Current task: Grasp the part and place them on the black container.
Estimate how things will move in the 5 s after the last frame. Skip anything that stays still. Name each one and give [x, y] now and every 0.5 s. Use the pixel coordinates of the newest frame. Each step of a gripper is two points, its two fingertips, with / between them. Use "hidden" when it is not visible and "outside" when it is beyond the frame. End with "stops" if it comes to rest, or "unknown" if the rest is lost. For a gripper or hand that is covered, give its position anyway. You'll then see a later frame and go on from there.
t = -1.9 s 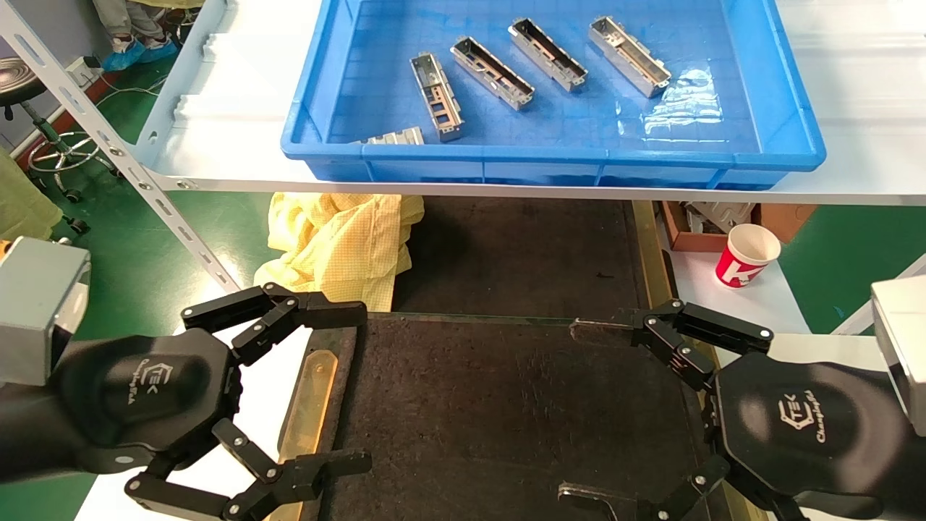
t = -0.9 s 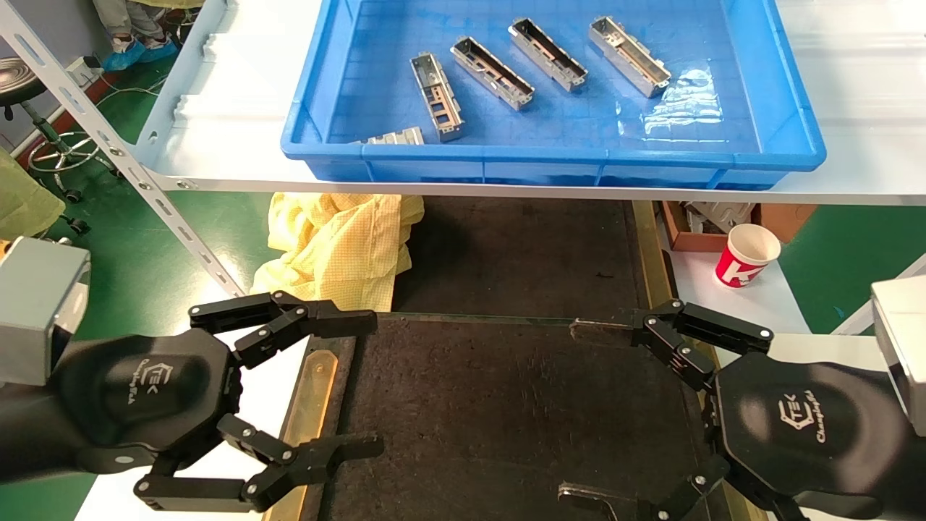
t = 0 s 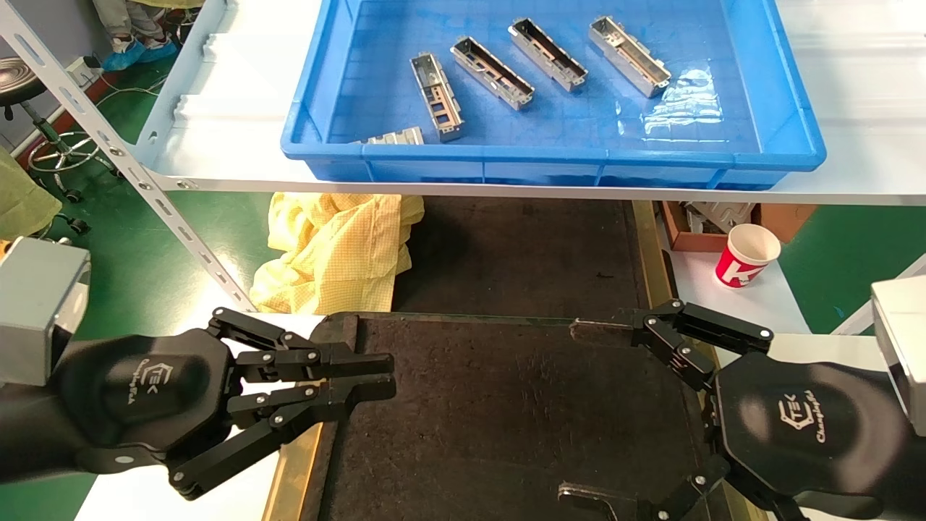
rectangular metal part: [629, 56] [629, 56] [629, 56] [629, 56] [629, 56] [629, 56] [629, 56] [628, 58] [627, 36] [592, 38] [548, 109]
left gripper: [392, 363]/[395, 385] [391, 369]/[392, 382] [392, 369]/[393, 382] [391, 369]/[393, 382] [391, 369]/[392, 382] [391, 369]/[392, 382] [391, 369]/[392, 382] [392, 369]/[394, 382] [391, 369]/[392, 382] [392, 359]/[395, 391] [383, 333]/[391, 426]
right gripper: [572, 330]/[560, 495] [587, 233]/[563, 370] [626, 69]/[574, 153] [655, 31]/[600, 94] [679, 4]/[621, 50] [686, 26]/[622, 69] [661, 38]/[608, 75] [639, 51]/[609, 69] [638, 32]/[615, 51] [608, 33]/[592, 61] [570, 94]/[554, 130]

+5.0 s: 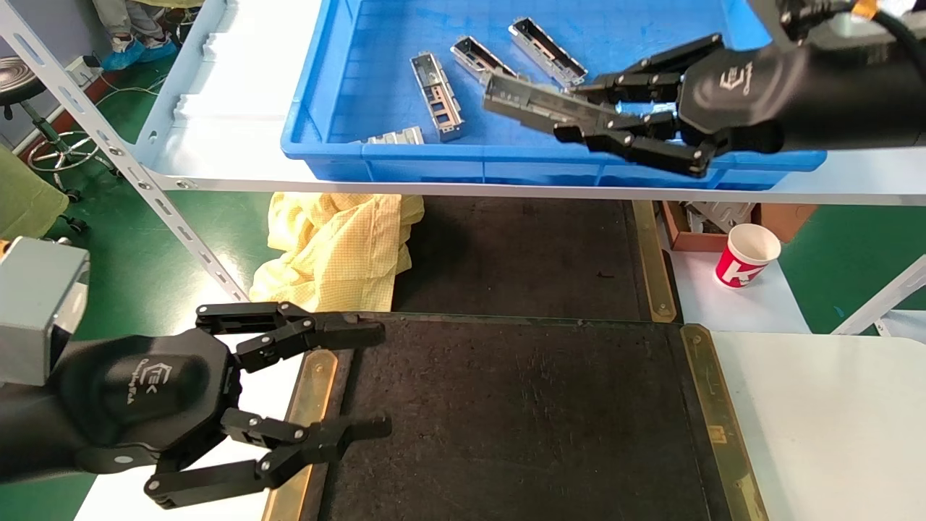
rectangular metal part: [548, 109] [521, 204] [495, 285] [463, 317] [430, 350] [416, 346] [402, 367] [396, 378] stops
left gripper: [383, 333]/[391, 426] [369, 316]/[376, 453] [365, 313]/[370, 460] stops
right gripper: [570, 94]/[554, 130] [541, 190]/[528, 227] [505, 269]/[496, 307] [469, 303]/[463, 336] [434, 338]/[429, 366] [421, 336]/[412, 360] [411, 357]/[404, 382] [407, 368]/[400, 393] [405, 365]/[396, 395] [402, 333]/[396, 394] [414, 304]/[398, 386]

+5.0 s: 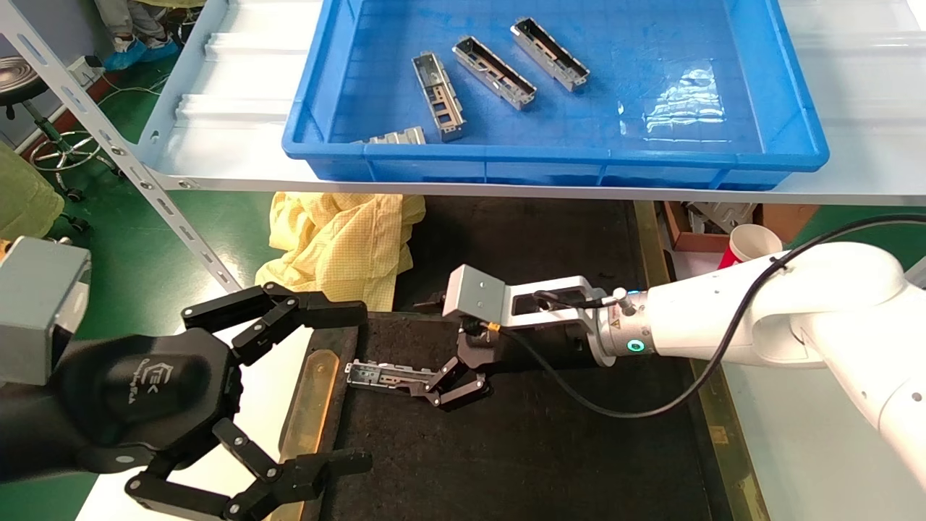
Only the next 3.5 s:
right gripper: [414, 304]/[398, 386] [421, 300]/[402, 386] [438, 300]/[412, 398] [489, 311]/[468, 434] [540, 322]/[524, 470] [575, 334]/[564, 505] [574, 333]/[563, 500] [572, 330]/[560, 496]

